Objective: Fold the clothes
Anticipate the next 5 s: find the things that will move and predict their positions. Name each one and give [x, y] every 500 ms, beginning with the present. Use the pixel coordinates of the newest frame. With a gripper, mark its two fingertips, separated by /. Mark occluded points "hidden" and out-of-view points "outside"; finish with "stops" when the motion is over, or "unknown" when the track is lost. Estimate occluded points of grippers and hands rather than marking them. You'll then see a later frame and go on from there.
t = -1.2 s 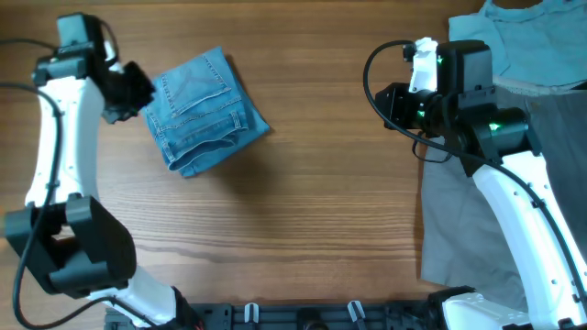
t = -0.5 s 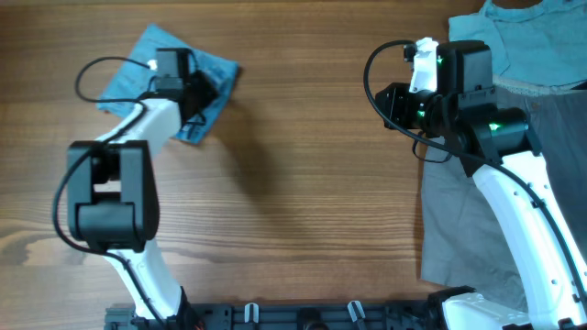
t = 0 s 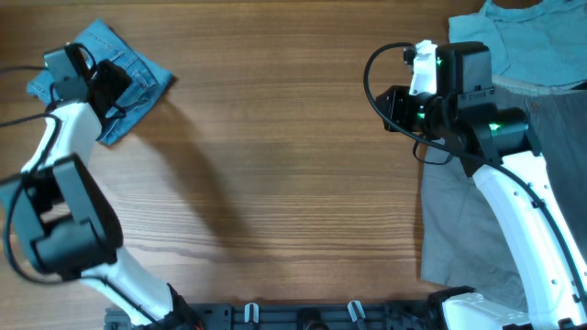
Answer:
folded blue jeans: [101, 81] [101, 81] [105, 68] stops
robot's left gripper: [109, 86]/[123, 70] [98, 128]/[105, 122] [156, 102]/[165, 96] [154, 110]/[180, 98] [97, 145]/[156, 132] [86, 163]/[150, 153] [87, 163]/[150, 153] [87, 163]/[150, 153] [87, 163]/[150, 153] [87, 163]/[150, 153] [85, 126]/[153, 126]
robot's right gripper: [377, 102]/[386, 102] [378, 106]/[388, 106] [379, 108]/[388, 108] [378, 101]/[394, 102] [405, 129]/[460, 113] [401, 138]/[452, 131] [389, 167]/[443, 126] [367, 201]/[409, 171] stops

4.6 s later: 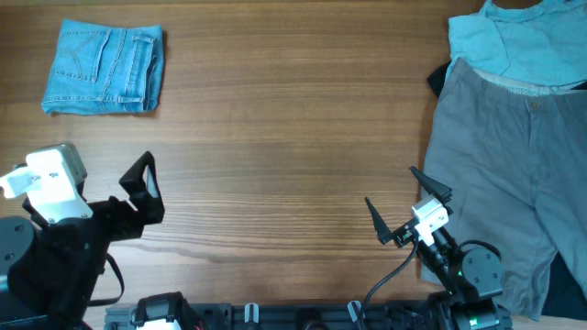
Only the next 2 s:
robot's left gripper: [85, 163]/[149, 153] [100, 139]/[162, 138] [149, 171]/[195, 171] [156, 175]/[199, 174] [156, 175]/[199, 174]

